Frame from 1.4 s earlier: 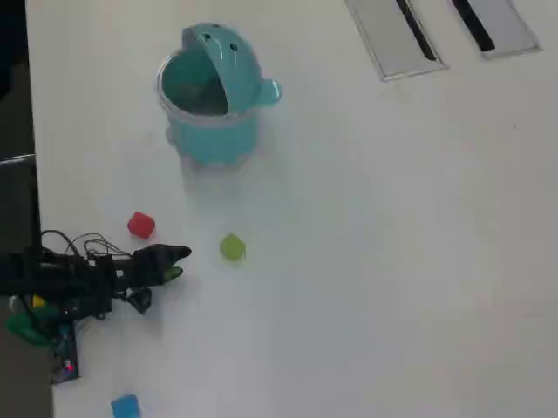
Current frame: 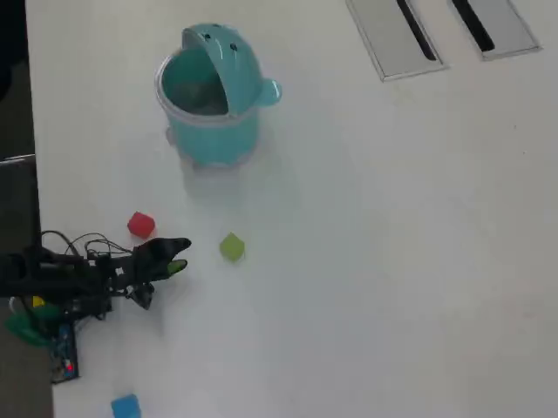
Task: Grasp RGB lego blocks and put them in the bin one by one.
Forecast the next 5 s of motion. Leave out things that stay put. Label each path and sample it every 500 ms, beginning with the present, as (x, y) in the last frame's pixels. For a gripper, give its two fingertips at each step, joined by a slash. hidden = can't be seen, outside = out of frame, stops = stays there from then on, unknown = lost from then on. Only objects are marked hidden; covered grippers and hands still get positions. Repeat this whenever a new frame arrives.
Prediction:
red block: (141, 225) (141, 225) (141, 225) (141, 225) (141, 225) (141, 225) (141, 225) (142, 225) (141, 225) (139, 193) (139, 90)
gripper: (189, 248)/(185, 260) (189, 233)/(189, 245) (174, 194)/(183, 209) (166, 187)/(178, 201) (151, 206)/(165, 213) (136, 213)/(151, 220) (135, 222)/(149, 228) (131, 224)/(146, 229) (130, 225)/(144, 229) (133, 207)/(142, 209) (130, 71)/(142, 76)

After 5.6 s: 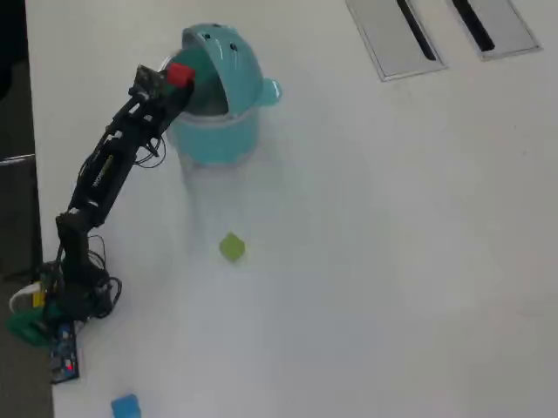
green block: (232, 247) (232, 247) (232, 247) (232, 247) (231, 247) (229, 246) (230, 246) (222, 212) (207, 156) (192, 100) (191, 90)
gripper: (178, 74)/(187, 78) (175, 91)/(190, 96) (206, 168)/(217, 182) (220, 216)/(227, 232) (224, 226)/(232, 241) (224, 234)/(231, 248) (231, 242)/(236, 253) (225, 201)/(230, 209) (165, 92)/(174, 99) (186, 77)/(195, 82) (186, 80)/(199, 87)

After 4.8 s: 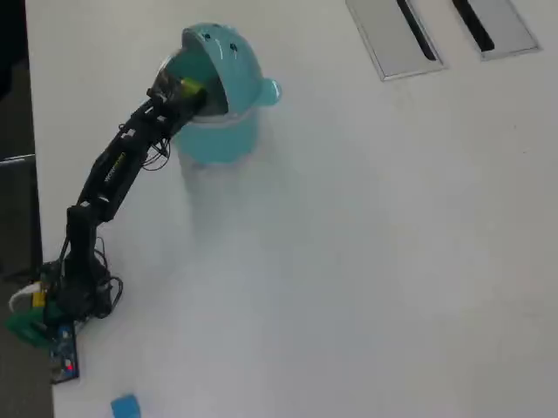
gripper: (190, 81)/(199, 86) (188, 83)/(202, 90) (197, 140)/(210, 149) (218, 230)/(225, 243) (214, 269)/(220, 282) (206, 311)/(207, 326) (195, 342)/(191, 359) (189, 354)/(183, 372) (188, 365)/(175, 382) (176, 367)/(161, 384) (172, 396)/(154, 412)

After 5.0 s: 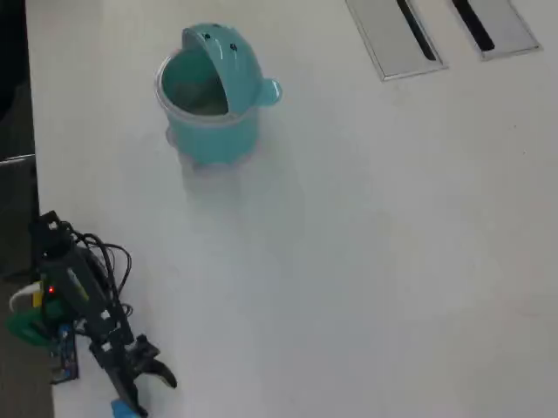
blue block: (126, 408) (126, 408) (126, 408) (138, 377) (170, 297) (203, 216) (176, 138) hidden hidden hidden hidden
gripper: (172, 396)/(154, 412) outside (136, 416)/outside (125, 406)/(114, 412) (176, 367)/(166, 375) (207, 205)/(210, 216) (170, 127)/(179, 132) (184, 78)/(193, 81) (187, 78)/(203, 83) (195, 130)/(209, 140) (186, 176)/(197, 191)

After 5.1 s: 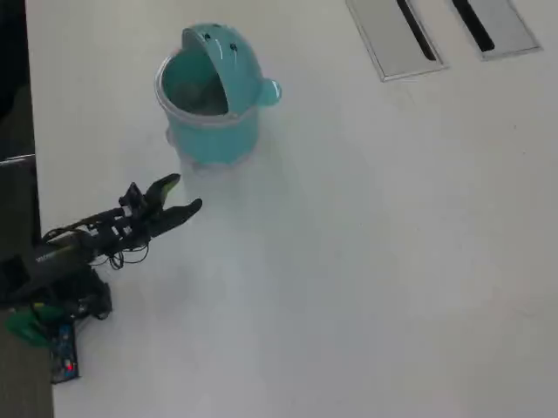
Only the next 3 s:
gripper: (186, 179)/(197, 195) (182, 208)/(191, 225) (181, 226)/(188, 245) (192, 252)/(189, 267) (186, 251)/(180, 265) stops

